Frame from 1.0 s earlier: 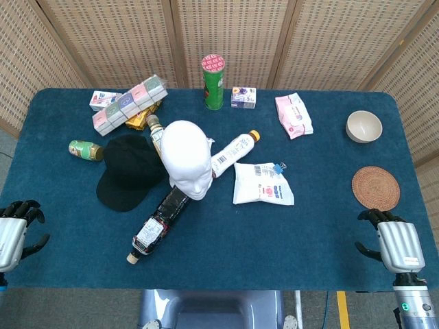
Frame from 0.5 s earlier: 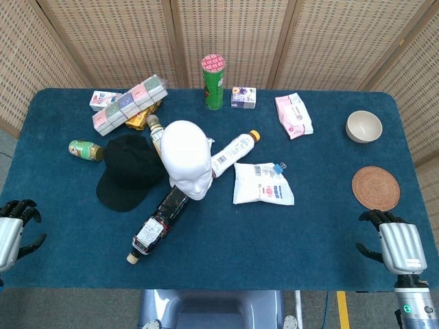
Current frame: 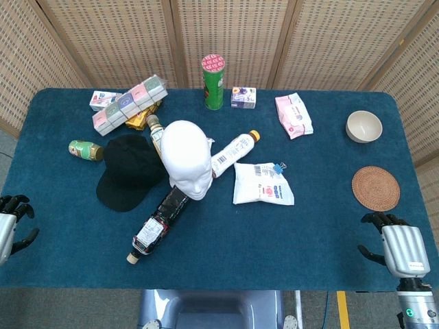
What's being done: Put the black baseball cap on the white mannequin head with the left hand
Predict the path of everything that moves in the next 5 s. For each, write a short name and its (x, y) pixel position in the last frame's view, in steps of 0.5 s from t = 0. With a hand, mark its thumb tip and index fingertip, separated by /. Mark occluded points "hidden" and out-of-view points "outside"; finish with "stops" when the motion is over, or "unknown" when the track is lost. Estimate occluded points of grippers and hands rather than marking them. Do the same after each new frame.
black baseball cap: (130, 172) (130, 172) (130, 172) (130, 172) (130, 172) (130, 172) (134, 165) (139, 154) (139, 147) (136, 141) (130, 152)
left robot hand: (38, 230)/(32, 217) (37, 218)/(29, 210) (64, 209)/(58, 200) (89, 208)/(85, 197) (103, 209)/(100, 196) (108, 208)/(106, 196) (117, 200)/(113, 191) (121, 185)/(119, 168) (118, 171)/(120, 156) (121, 168)/(119, 151) (115, 162)/(115, 149)
right robot hand: (359, 247)/(361, 221) (361, 249)/(364, 223) (365, 251)/(368, 225) (369, 252)/(373, 226) (373, 253)/(378, 227) (376, 254)/(381, 228) (381, 254)/(388, 229) (382, 252)/(390, 227) (379, 249)/(386, 224) stops

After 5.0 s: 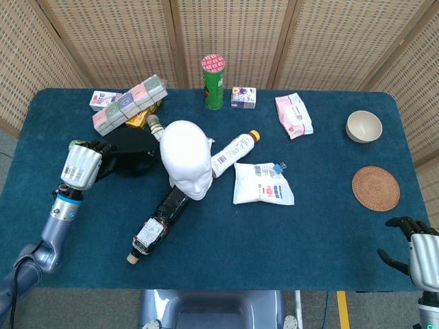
black baseball cap: (130, 152) (126, 123) (145, 94) (185, 94) (196, 117) (188, 131) (180, 142) (178, 152) (179, 156) (180, 158) (183, 163)
left robot hand: (115, 162)/(115, 149) (111, 144)/(112, 133) (128, 120)/(131, 109) (171, 118)/(175, 107) (186, 145)/(192, 137) (181, 168)/(187, 161) (176, 185)/(183, 177) (173, 195)/(179, 188) (170, 194)/(174, 187) (165, 194)/(173, 182) (127, 202)/(142, 174)

